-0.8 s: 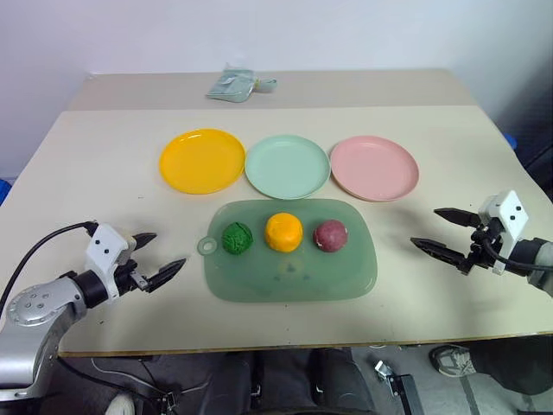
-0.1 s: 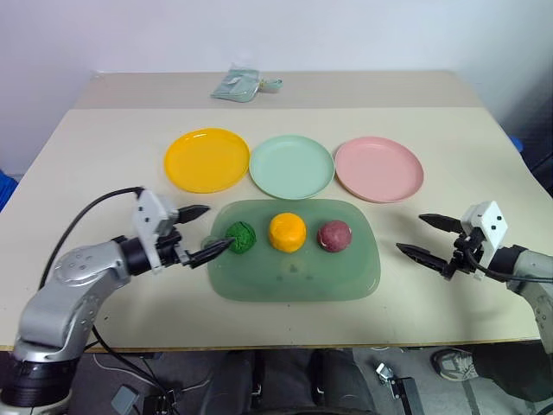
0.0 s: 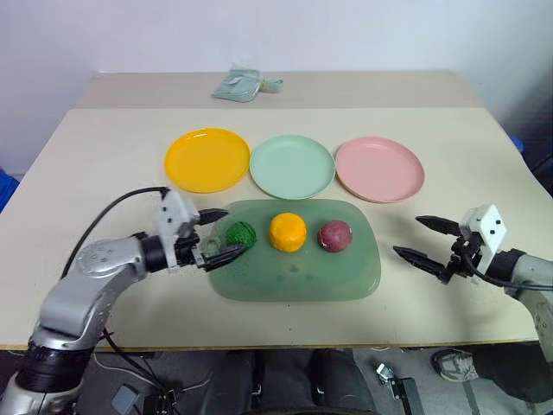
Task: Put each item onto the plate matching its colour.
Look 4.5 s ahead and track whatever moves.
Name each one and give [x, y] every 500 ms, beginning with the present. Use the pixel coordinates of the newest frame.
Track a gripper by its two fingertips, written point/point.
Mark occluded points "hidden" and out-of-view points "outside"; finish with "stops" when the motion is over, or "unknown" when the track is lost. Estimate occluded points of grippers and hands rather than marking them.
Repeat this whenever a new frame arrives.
green round vegetable: [240, 237] [261, 188] [288, 166] [287, 168] [287, 170] [287, 172] [284, 172] [281, 172] [279, 172] [276, 172]
yellow-orange round fruit: [287, 232] [291, 232] [294, 233] [270, 200] [247, 166] [215, 154] [213, 155] [211, 157] [209, 158] [205, 159]
reddish-purple round fruit: [334, 235] [339, 237] [342, 238] [342, 238] [342, 238] [342, 238] [358, 213] [374, 188] [391, 173] [391, 173]
left gripper: [230, 212]/[248, 246] [254, 171]/[272, 195] [284, 156]/[300, 171] [262, 146]/[279, 162] [239, 136]/[257, 152] [213, 143]/[230, 157] [233, 172]/[249, 196] [253, 202]/[267, 234] [270, 224]/[284, 263] [155, 212]/[188, 230]
right gripper: [415, 218]/[392, 246] [401, 210]/[376, 240] [388, 200]/[360, 231] [392, 202]/[364, 233] [396, 205]/[367, 235] [397, 205]/[368, 234] [396, 189]/[370, 212] [394, 172]/[372, 189] [393, 163]/[373, 176] [442, 186]/[411, 209]

